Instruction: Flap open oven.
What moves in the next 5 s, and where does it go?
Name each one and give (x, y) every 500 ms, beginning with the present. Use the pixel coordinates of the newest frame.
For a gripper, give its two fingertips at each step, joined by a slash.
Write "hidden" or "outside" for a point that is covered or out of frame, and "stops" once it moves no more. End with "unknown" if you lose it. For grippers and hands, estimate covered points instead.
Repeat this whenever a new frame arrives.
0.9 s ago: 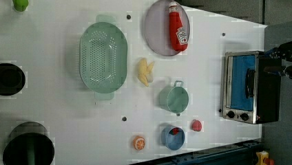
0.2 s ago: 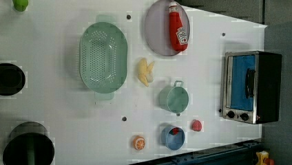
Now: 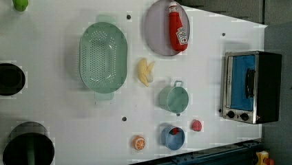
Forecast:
blue oven door with black handle: (242, 83) (242, 83) (242, 83) (242, 83) (242, 83) (242, 83) (241, 83) (236, 83) (225, 82) (219, 82) (219, 82)
black robot gripper: outside (277, 98)/(276, 94) (268, 99)/(266, 96) (263, 94)/(262, 92) (256, 88)/(256, 86) (250, 87)/(250, 84) (247, 86)/(247, 84) (237, 84)/(237, 82) (218, 83)/(218, 80) (208, 83)/(208, 80) (207, 75)/(207, 72)

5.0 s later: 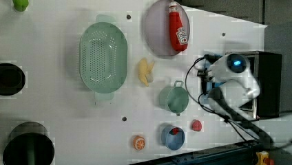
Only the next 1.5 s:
black robot gripper: (207, 74)/(207, 72) (231, 60)/(230, 58) (255, 79)/(254, 76) (263, 92)/(262, 89)

